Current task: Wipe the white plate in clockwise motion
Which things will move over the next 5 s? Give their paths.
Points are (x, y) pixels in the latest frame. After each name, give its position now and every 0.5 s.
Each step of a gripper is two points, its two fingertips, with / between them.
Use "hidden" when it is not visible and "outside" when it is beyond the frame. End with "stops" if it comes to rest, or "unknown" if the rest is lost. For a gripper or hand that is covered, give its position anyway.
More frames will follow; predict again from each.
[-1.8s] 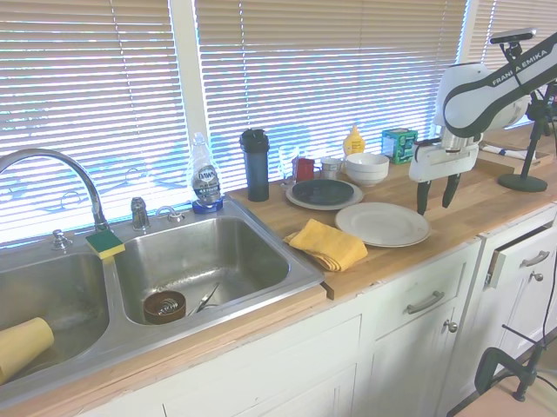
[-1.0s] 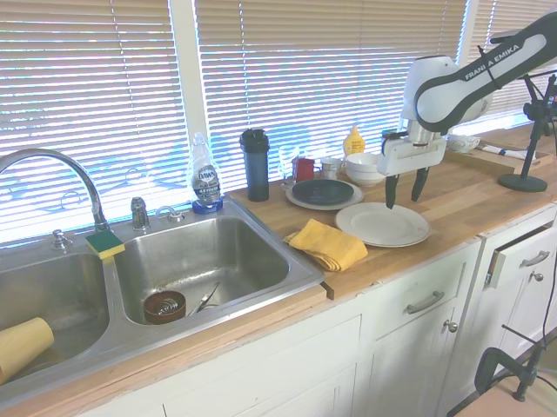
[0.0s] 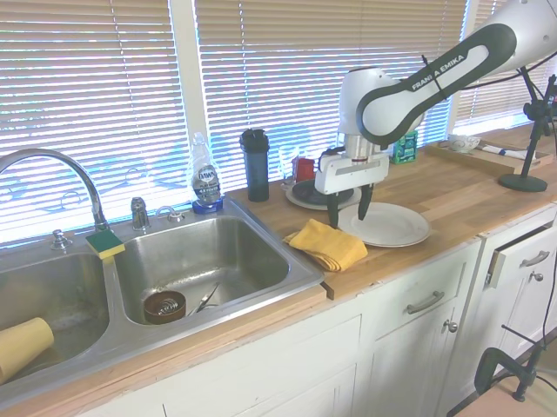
yellow cloth: (327, 245) (327, 245) (327, 246) (328, 246) (329, 246) (330, 245) (333, 233) (342, 205) (362, 195) (383, 205) (387, 220)
gripper: (361, 218)/(337, 225) (344, 234)/(321, 244) (343, 239)/(320, 251) (343, 240)/(320, 251) (340, 242)/(324, 250) (338, 243)/(329, 248) (337, 234)/(336, 235) (341, 202)/(340, 202) (363, 187)/(363, 187) (385, 205)/(385, 205) (391, 221)/(390, 221)

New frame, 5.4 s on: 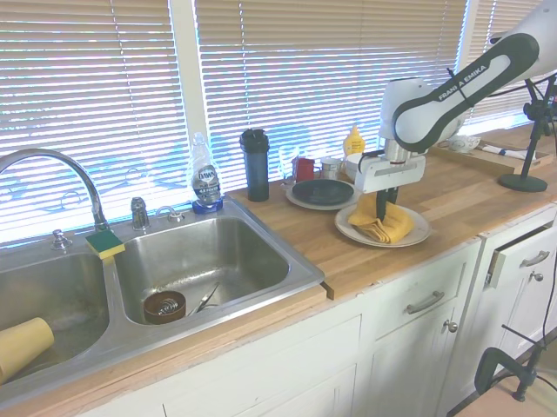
yellow cloth: (380, 219) (375, 211) (379, 216) (383, 221) (381, 220) (376, 216) (374, 215) (378, 217) (382, 220) (379, 213) (371, 202)
gripper: (383, 220)/(383, 220) (377, 214)/(377, 214) (387, 214)/(386, 214) (392, 223)/(391, 223) (377, 226)/(376, 226) (370, 220)/(370, 220) (379, 215)/(379, 215) (391, 216)/(390, 216) (389, 220)/(389, 221) (379, 222)/(379, 222) (372, 204)/(372, 204)

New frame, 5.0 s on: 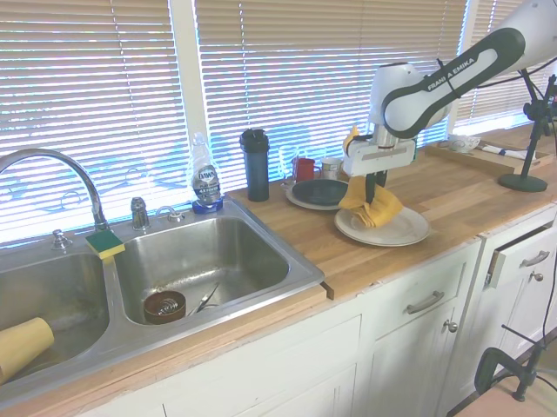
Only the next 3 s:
yellow cloth: (371, 202) (382, 178) (408, 164) (421, 176) (430, 194) (437, 205) (438, 206)
gripper: (372, 204)/(372, 204) (385, 176)/(385, 176) (411, 164)/(410, 164) (428, 181)/(427, 181) (436, 203)/(436, 203) (440, 209)/(440, 209) (443, 210)/(439, 211)

